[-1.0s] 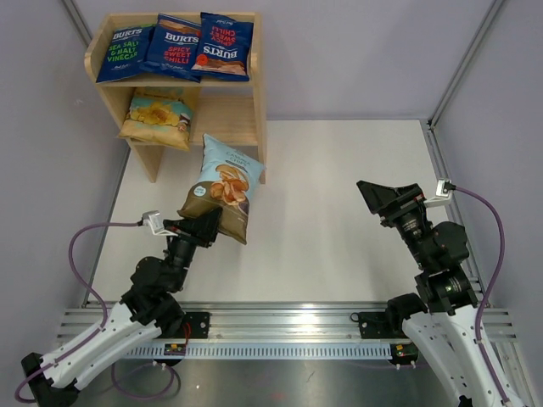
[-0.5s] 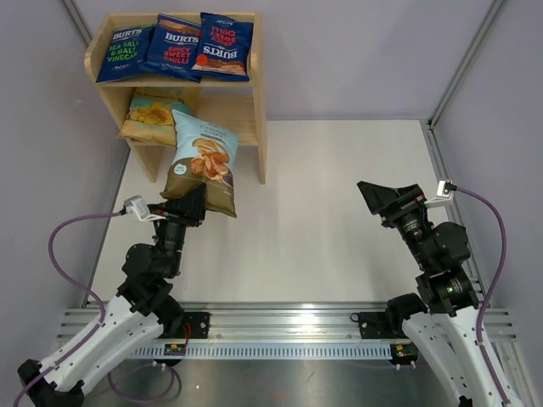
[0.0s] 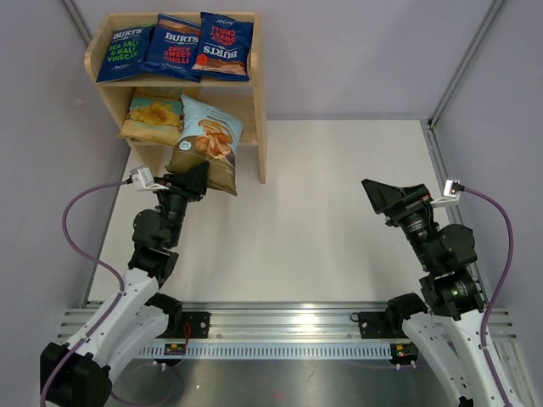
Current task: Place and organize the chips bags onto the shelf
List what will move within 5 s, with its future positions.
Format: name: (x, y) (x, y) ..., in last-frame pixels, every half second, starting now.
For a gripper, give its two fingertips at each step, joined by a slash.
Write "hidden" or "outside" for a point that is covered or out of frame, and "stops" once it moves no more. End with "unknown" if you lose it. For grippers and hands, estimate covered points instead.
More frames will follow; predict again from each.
light blue and brown chips bag: (207, 145) (211, 130) (219, 116) (224, 111) (228, 111) (228, 113) (226, 114) stops
robot's left gripper: (197, 163)/(205, 161) (202, 147)/(209, 144) (211, 125)/(218, 122) (218, 118)/(224, 114) (223, 119)/(230, 115) (211, 138)/(227, 126) (208, 137)/(217, 129) (207, 143)/(222, 131) (187, 156)/(210, 140) (165, 194)/(196, 186) (160, 219)/(192, 216)
robot's right gripper: (365, 180)/(375, 188) (367, 178)/(377, 187) (368, 177)/(378, 185) (369, 176)/(380, 183) (365, 175)/(376, 184) (365, 176)/(376, 185) (367, 177)/(376, 186) (367, 177)/(377, 186) (349, 176)/(372, 182) (358, 191)/(386, 194) (383, 205)/(417, 209)

